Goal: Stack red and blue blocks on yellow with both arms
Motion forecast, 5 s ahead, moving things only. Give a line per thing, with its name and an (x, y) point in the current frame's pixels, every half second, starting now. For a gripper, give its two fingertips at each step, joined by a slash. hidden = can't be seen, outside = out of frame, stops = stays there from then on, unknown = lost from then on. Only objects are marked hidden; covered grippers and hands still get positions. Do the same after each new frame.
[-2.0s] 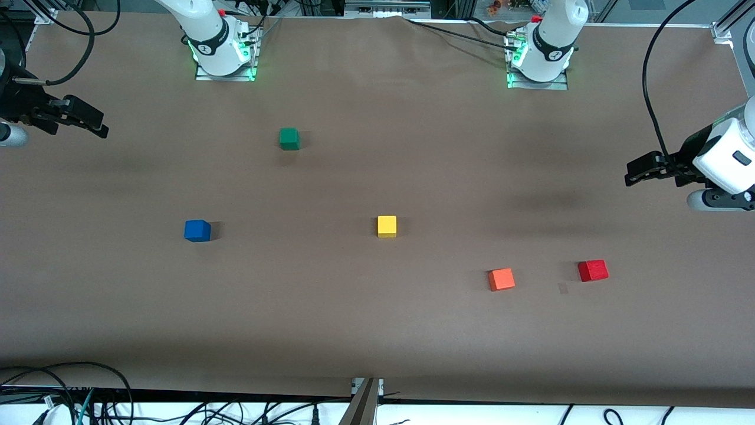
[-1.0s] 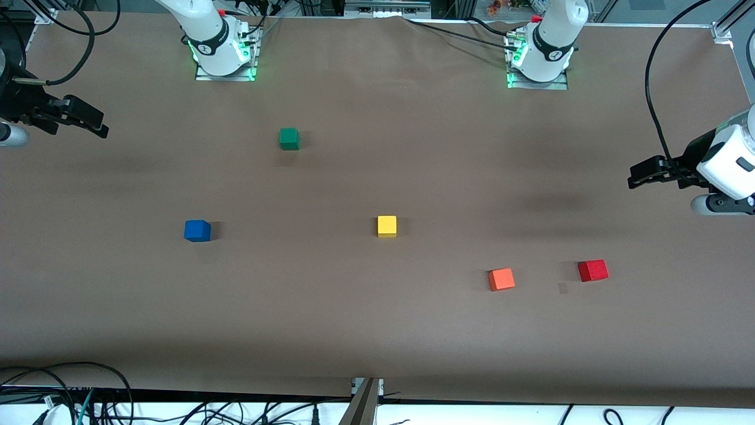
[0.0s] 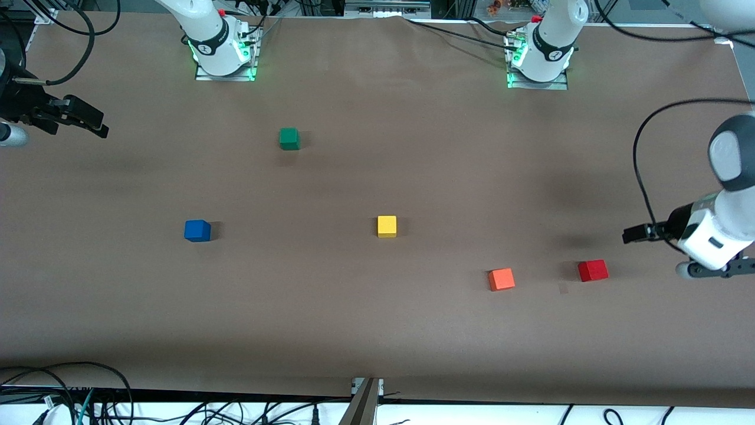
red block: (593, 270) (593, 270) (593, 270) (593, 270) (594, 271) (560, 280) (464, 254) hidden (393, 220) stops
robot's left gripper: (626, 239)/(666, 236) (621, 264)/(656, 258) (588, 273)/(620, 269) (581, 274)/(612, 270) (588, 274)/(606, 272) (551, 282)/(571, 281) (445, 250)/(465, 248) (401, 234)/(422, 233) (380, 224)/(400, 223) stops
robot's right gripper: (58, 130)/(104, 134) (58, 131)/(104, 134) (58, 131)/(104, 134) (58, 131)/(104, 134) (58, 131)/(104, 134) (60, 133)/(105, 137) (93, 166)/(134, 169) (137, 217)/(173, 219) (179, 240)/(211, 240) (176, 239)/(207, 237) (181, 235)/(209, 232)

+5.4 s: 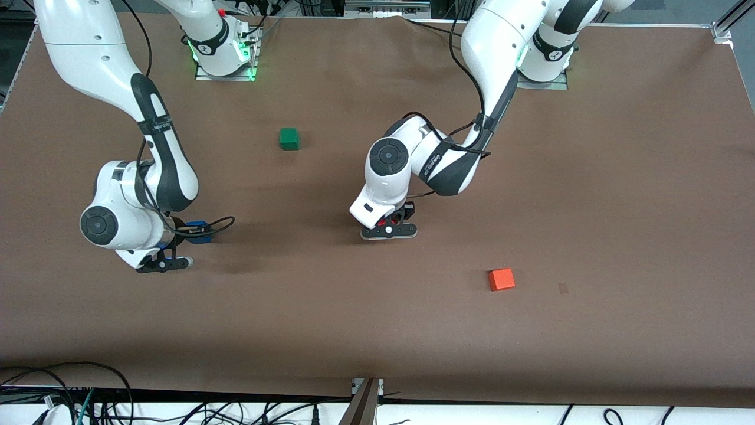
blue block: (198, 231) (188, 239) (207, 241) (221, 238) (224, 237) (226, 237) (232, 237) (283, 231) (327, 226) (359, 221) (381, 215)
robot's left gripper: (374, 222)/(393, 221) (375, 223)/(394, 222) (375, 224)/(394, 223) (376, 224)/(395, 223) (375, 224)/(394, 223) (375, 223)/(395, 222) (374, 224)/(407, 222) (440, 258)/(477, 250) (577, 269)/(619, 261) (662, 217)/(711, 216) (645, 192)/(691, 192)
robot's right gripper: (187, 235)/(205, 233) (173, 243)/(193, 241) (192, 243)/(213, 241) (207, 240)/(228, 239) (209, 239)/(230, 238) (212, 239)/(233, 238) (212, 239)/(233, 238) (243, 231)/(264, 232) (328, 225)/(349, 225) (373, 217)/(394, 217) (367, 215)/(387, 215)

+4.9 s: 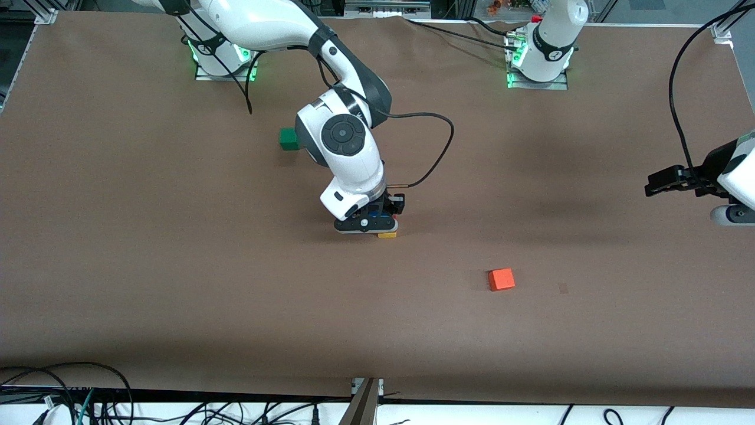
robot's right gripper: (369, 217)/(389, 217) (369, 211)/(389, 211) (372, 211)/(392, 211) (374, 211)/(394, 211) (375, 211)/(395, 211) (375, 211)/(395, 211) (375, 211)/(395, 211) (368, 212)/(402, 212) (347, 218)/(384, 221) (214, 215)/(253, 228) (129, 177)/(170, 188)

